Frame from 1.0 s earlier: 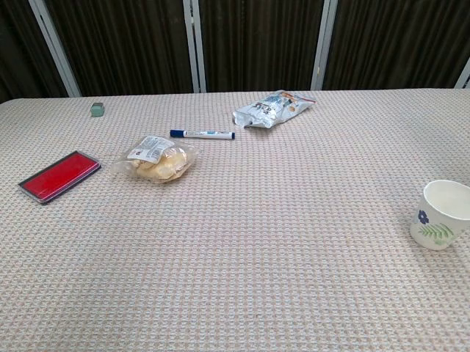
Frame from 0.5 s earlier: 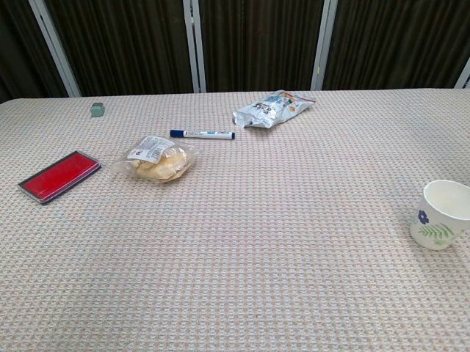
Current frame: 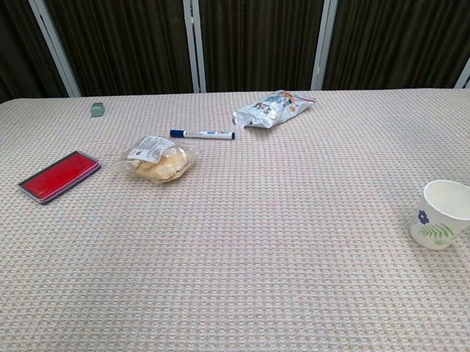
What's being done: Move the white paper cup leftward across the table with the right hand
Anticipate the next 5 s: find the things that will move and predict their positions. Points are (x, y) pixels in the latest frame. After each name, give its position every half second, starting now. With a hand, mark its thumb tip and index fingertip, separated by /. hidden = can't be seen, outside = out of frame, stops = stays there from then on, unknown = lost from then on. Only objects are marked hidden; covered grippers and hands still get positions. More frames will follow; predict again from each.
white paper cup: (443, 214) (443, 214) (443, 214) (443, 215) (440, 213) (398, 170) (355, 166) (374, 174) (400, 171) (393, 160) (393, 159)
robot hand: outside (469, 202)/(452, 130) (464, 226)/(422, 163) (456, 229)/(426, 182) (448, 218)/(432, 188) (406, 172)/(397, 143) (361, 168)/(356, 141) (380, 176)/(376, 147) (414, 180)/(405, 132) (393, 181)/(383, 141) (382, 176)/(373, 137)

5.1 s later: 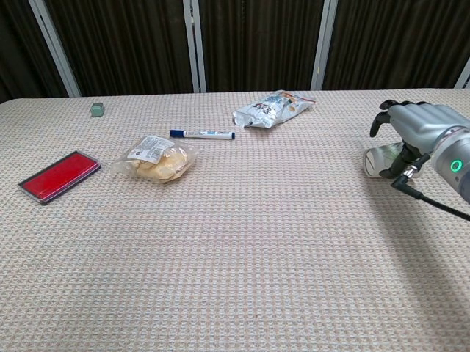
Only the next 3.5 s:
white paper cup: (394, 160) (395, 163) (381, 151) (357, 147) (346, 160) (352, 169) stops
robot hand: (380, 174)/(372, 136) (376, 178)/(373, 152) (363, 163)/(362, 138) (343, 144)/(349, 126) (341, 143)/(352, 133) (360, 152)/(371, 137) (401, 142)/(412, 116) (465, 137)/(469, 114)

